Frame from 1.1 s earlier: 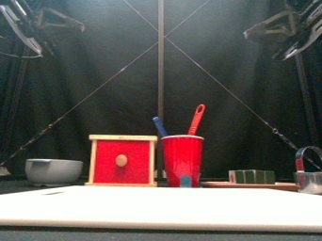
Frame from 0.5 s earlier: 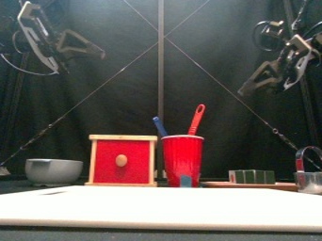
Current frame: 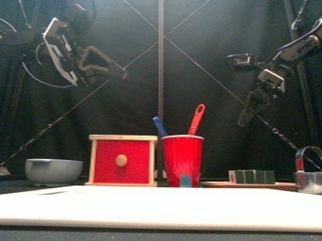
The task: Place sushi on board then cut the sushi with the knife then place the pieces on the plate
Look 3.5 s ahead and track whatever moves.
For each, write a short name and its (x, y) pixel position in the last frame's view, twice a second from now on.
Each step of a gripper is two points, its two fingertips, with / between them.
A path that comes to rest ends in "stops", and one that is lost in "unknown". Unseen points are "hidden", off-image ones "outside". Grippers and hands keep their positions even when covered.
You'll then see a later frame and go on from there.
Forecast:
green toy sushi roll: (252, 177) (252, 177) (252, 177) (252, 177) (251, 177) (248, 151) (249, 141) (250, 131)
left gripper: (125, 75)/(122, 78) (128, 81)/(125, 84) (128, 81)/(125, 84) (128, 82)/(125, 84) (128, 82)/(125, 84) (128, 82)/(125, 84) (126, 86)/(123, 88) (123, 90)/(120, 92)
right gripper: (241, 125)/(239, 123) (253, 144)/(247, 141) (257, 161)/(246, 159) (256, 181)/(244, 177) (256, 183)/(249, 181) (248, 159)/(248, 156) (244, 146)/(251, 145) (240, 133)/(253, 134)

